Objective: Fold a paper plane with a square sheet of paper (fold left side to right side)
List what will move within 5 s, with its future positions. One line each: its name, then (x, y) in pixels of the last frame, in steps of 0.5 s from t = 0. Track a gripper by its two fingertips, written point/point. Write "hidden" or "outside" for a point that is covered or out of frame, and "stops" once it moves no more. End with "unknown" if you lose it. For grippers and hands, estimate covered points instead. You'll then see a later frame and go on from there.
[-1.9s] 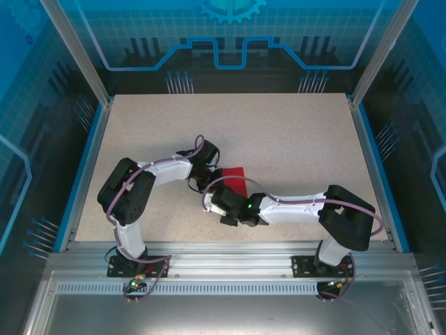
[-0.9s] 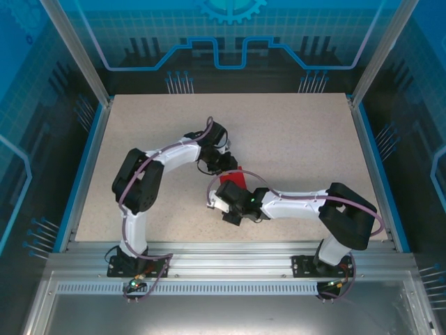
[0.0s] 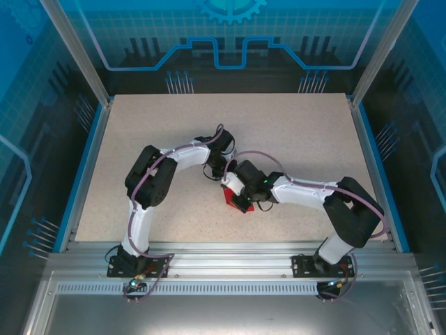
robot's right gripper: (234, 201)/(234, 201) (240, 192)/(240, 192) (244, 190)/(244, 190) (244, 187)/(244, 187) (247, 190)/(247, 190) stops

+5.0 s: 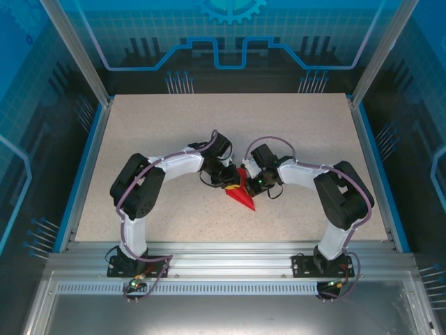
robot's left gripper: (236, 188)/(239, 187) (234, 194)/(236, 193) stops
robot's right gripper: (248, 191)/(248, 191) (248, 191)/(248, 191) (248, 191)/(248, 191) (247, 186)/(250, 184) (240, 209)/(243, 208) (242, 207)/(244, 206) (245, 209)/(247, 208) (247, 210)/(249, 210) (248, 208)/(250, 208) stops

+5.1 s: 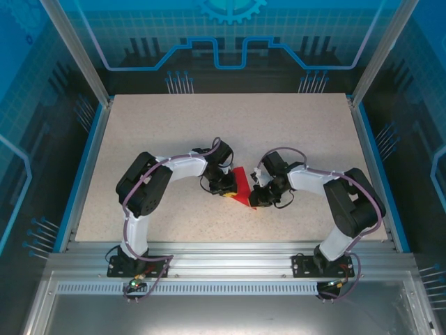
robot's left gripper: (233, 196)/(235, 195) (232, 195)/(236, 194) (238, 195)/(241, 195) (242, 202)/(244, 202) (242, 202)/(244, 202) (233, 199)/(235, 198) (216, 192)/(219, 191) (233, 197)/(236, 197) stops

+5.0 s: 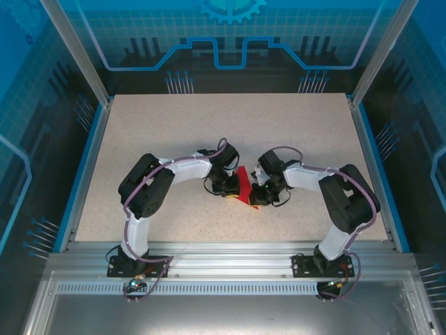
robot's left gripper: (234, 197)/(236, 197) (234, 197)/(236, 196) (214, 188)/(225, 185) (213, 189)/(224, 184) (215, 191)/(226, 186) (223, 189)/(233, 185) (229, 188)/(236, 185) (233, 186)/(236, 185) (233, 187)/(235, 186) (231, 187)/(234, 185) (233, 183)/(235, 183)
robot's right gripper: (252, 206)/(252, 206) (258, 210)/(258, 210) (256, 209)/(259, 210) (247, 189)/(257, 189) (250, 189)/(251, 189) (252, 189)/(252, 189) (252, 189)/(253, 189) (255, 185)/(265, 183) (244, 205)/(255, 197) (242, 202)/(252, 194) (243, 202)/(254, 191)

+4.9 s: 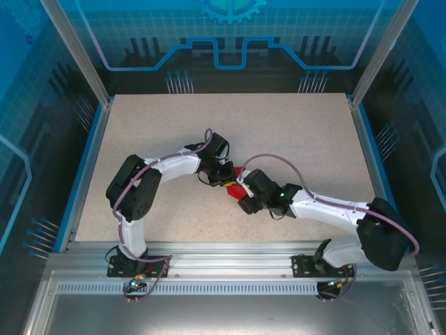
robot's left gripper: (233, 184)/(235, 183) (234, 182)/(236, 181) (234, 182)/(236, 182) (231, 182)/(240, 179) (217, 169)/(230, 162) (226, 185)/(234, 182) (232, 186)/(239, 183) stops
robot's right gripper: (243, 202)/(255, 191) (239, 205)/(249, 194) (242, 203)/(248, 195) (246, 199)/(246, 199) (243, 198)/(243, 198) (244, 195)/(244, 195) (245, 196)/(245, 196) (244, 197)/(247, 196) (245, 189)/(249, 189) (244, 189)/(248, 190) (244, 190)/(246, 191)

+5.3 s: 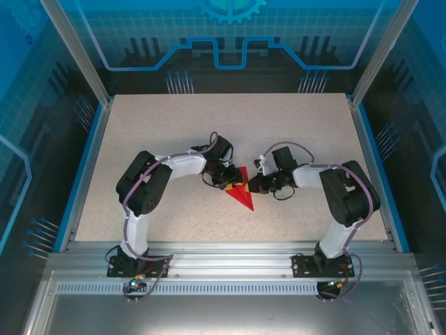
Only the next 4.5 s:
robot's left gripper: (234, 188)/(241, 185) (234, 188)/(241, 185) (234, 188)/(241, 185) (234, 188)/(241, 185) (235, 181)/(244, 178) (241, 177)/(248, 174) (240, 182)/(247, 179) stops
robot's right gripper: (246, 190)/(246, 190) (249, 189)/(249, 189) (250, 190)/(250, 190) (250, 191)/(250, 191) (250, 191)/(250, 191) (250, 191)/(250, 191) (250, 191)/(250, 191) (250, 188)/(252, 188) (244, 195)/(247, 195) (245, 201)/(248, 201)

